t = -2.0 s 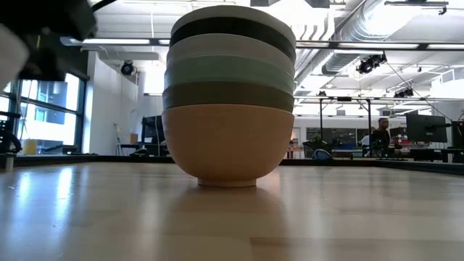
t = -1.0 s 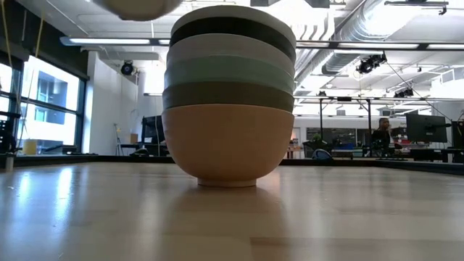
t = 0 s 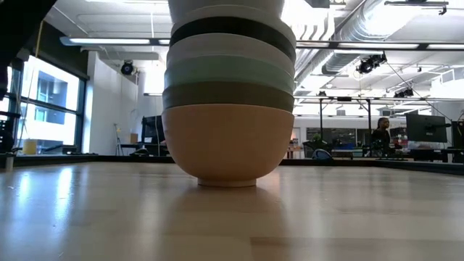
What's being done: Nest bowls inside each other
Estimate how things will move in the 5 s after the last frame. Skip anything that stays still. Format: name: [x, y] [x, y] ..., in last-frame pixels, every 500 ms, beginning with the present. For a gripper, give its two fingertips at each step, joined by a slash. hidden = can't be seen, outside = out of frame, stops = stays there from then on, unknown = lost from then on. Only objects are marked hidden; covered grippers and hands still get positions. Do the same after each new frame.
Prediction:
off-white bowl: [227, 15] [231, 29] [233, 37] stops
robot's left gripper: [224, 51]/[224, 51] [228, 64]/[228, 64] [228, 76]/[228, 76] [231, 77]/[231, 75] [237, 61]/[239, 48] [224, 9]/outside outside outside outside outside [131, 16]/[124, 8]

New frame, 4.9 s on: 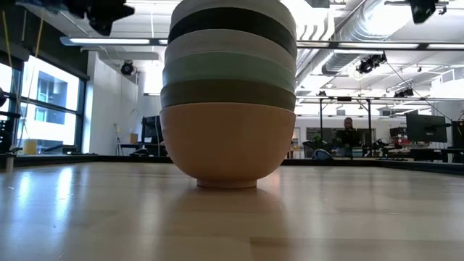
robot's left gripper: [135, 11]/[128, 1] [127, 21]/[124, 14] [134, 46]/[132, 41] [128, 56]/[124, 52] [128, 65]/[123, 62] [128, 70]/[124, 66] [129, 69]/[125, 66] [124, 60]/[116, 56] [117, 54]/[104, 48] [119, 62]/[106, 55] [128, 75]/[122, 69]
robot's right gripper: outside [398, 2]/[389, 13] outside/[388, 12] outside/[389, 4] outside/[389, 11] [383, 2]/[374, 14] [376, 11]/[367, 22] [376, 22]/[367, 31] [373, 35]/[364, 42] [370, 56]/[361, 63] [382, 53]/[370, 61]

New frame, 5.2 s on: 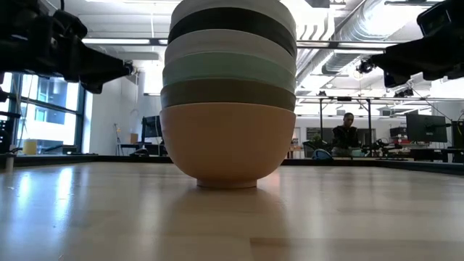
robot's left gripper: [129, 72]/[124, 66] [129, 80]/[125, 74] [129, 81]/[125, 76] [129, 82]/[125, 75] [125, 77]/[115, 73] [126, 68]/[117, 63] [125, 54]/[114, 49] [125, 55]/[115, 48] [124, 63]/[114, 57] stops
robot's right gripper: [382, 54]/[369, 61] [372, 57]/[363, 64] stops

